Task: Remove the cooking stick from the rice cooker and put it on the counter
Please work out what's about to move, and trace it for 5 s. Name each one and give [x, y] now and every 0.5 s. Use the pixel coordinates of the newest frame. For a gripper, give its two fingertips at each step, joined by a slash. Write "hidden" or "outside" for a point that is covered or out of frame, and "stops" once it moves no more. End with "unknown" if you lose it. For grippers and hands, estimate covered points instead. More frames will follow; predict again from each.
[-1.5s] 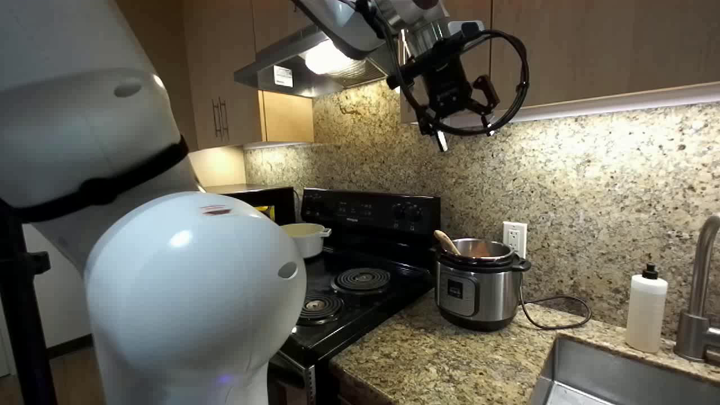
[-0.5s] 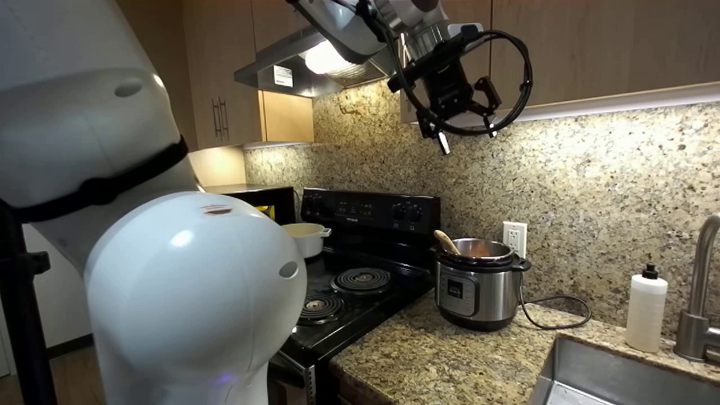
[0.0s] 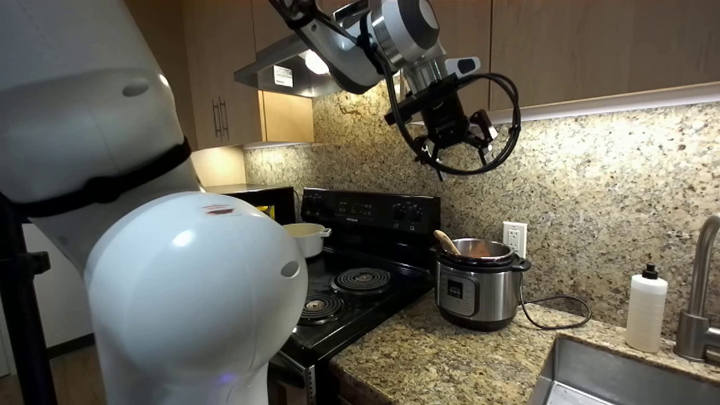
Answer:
gripper: [487, 167]/[447, 179] [452, 189]/[417, 193] [452, 190]/[417, 193] [428, 216]/[397, 217] [427, 231]/[402, 234] [429, 235]/[406, 239] [435, 229]/[414, 230] [437, 219]/[417, 218] [441, 214]/[422, 212] [420, 254]/[404, 244] [450, 235]/[432, 227]

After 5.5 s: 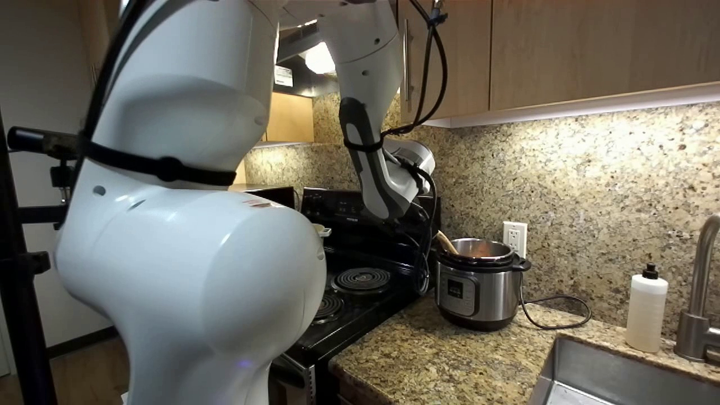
wooden cooking spatula: [465, 269] [465, 269] [465, 269] [465, 269] [465, 268] [464, 264] [462, 248] [460, 224] [447, 226] [444, 237] [460, 232]
gripper: [434, 241]/[415, 230] [444, 241]/[422, 232] [451, 240]/[429, 234] [448, 241]/[437, 238] [446, 241]/[439, 239] [445, 238]/[438, 236] [438, 228]/[432, 227] [437, 207]/[430, 206] [429, 203]/[422, 202] [419, 212]/[411, 211] [432, 206]/[424, 205]

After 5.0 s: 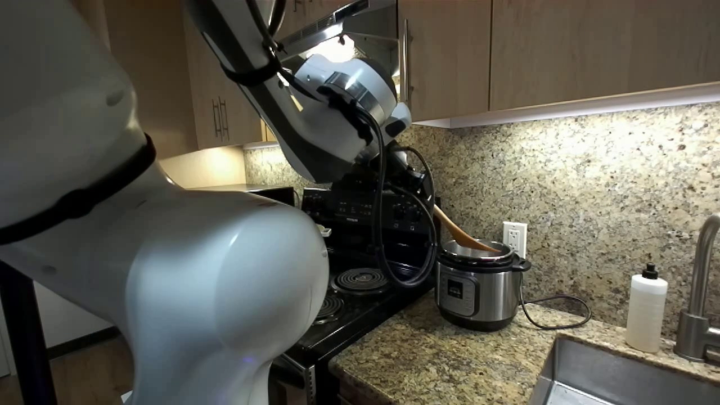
wooden cooking spatula: [460, 232] [451, 283] [458, 328] [485, 326] [474, 343] [466, 332] [455, 330] [452, 339] [446, 346] [434, 354] [427, 359]
gripper: [432, 206]/[424, 205] [423, 250]/[415, 248] [425, 288]/[419, 285] [437, 286]/[433, 283] [425, 305]/[423, 301] [425, 296]/[423, 292] [405, 305]/[403, 301] [399, 322]/[398, 317] [387, 335]/[386, 330] [372, 364]/[372, 358] [370, 369]/[369, 363]

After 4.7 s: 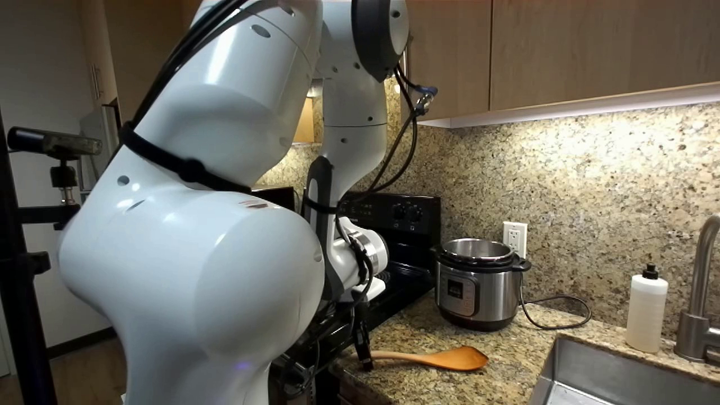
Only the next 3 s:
gripper: [370, 369]/[369, 363] [369, 370]/[368, 362] [366, 362]/[364, 344] [382, 309]/[373, 291] [391, 267]/[370, 253] [387, 284]/[357, 271] [388, 325]/[355, 318]

